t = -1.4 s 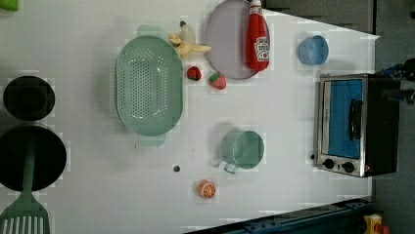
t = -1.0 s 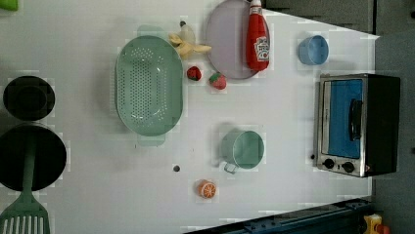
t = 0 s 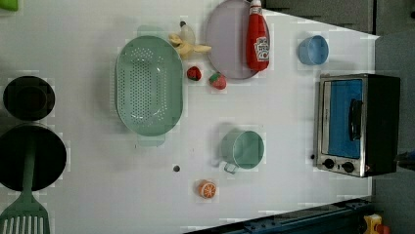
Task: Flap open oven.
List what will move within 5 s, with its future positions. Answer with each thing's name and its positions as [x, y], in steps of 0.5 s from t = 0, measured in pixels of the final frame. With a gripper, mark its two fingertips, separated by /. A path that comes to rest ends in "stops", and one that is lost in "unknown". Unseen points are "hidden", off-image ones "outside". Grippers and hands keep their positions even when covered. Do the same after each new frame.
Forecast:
blue oven door with black handle: [343, 119] [343, 119] [343, 119] [343, 119] [343, 119] [343, 119] [341, 119] [331, 119] [318, 118] [311, 118] [310, 118]
robot gripper: [397, 162]/[397, 157] outside [407, 139]/[407, 136] [381, 129]/[381, 125] [364, 124]/[364, 120] [357, 122]/[357, 118] [351, 123]/[351, 119] [330, 123]/[330, 119] [304, 123]/[304, 119] [293, 123]/[293, 120] [292, 109]/[292, 104]

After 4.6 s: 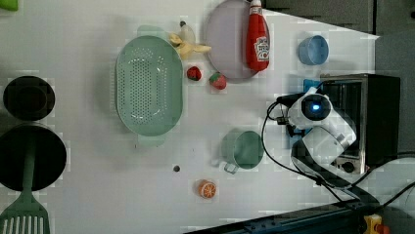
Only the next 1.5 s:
robot gripper: [292, 123]/[292, 120] [295, 107]/[295, 103] [355, 106]/[355, 100] outside

